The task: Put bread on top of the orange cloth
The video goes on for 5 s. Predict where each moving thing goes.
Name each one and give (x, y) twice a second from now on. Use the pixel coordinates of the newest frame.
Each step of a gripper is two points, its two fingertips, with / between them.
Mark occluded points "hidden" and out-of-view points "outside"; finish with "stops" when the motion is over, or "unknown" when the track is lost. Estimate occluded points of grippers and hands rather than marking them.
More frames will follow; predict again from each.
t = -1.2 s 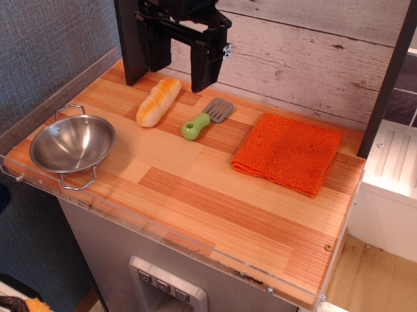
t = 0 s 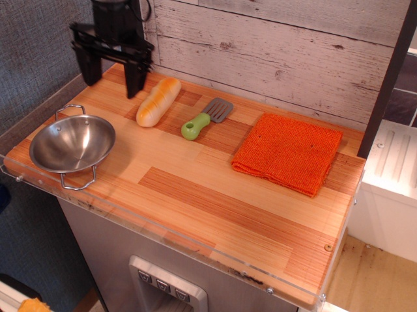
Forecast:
toy bread loaf: (158, 101) (158, 101) (158, 101) (157, 106) (205, 52) (280, 66) (326, 115) (310, 129) (298, 139) (295, 148) (295, 148)
black robot gripper: (93, 84)/(132, 97) (119, 90)/(158, 102) (126, 106)/(162, 117) (133, 119)/(161, 128) (179, 74)/(210, 82) (251, 89)/(286, 99) (296, 134)/(331, 147) (282, 146)/(316, 158) (266, 144)/(305, 157) (246, 127)/(295, 142) (214, 112)/(265, 127)

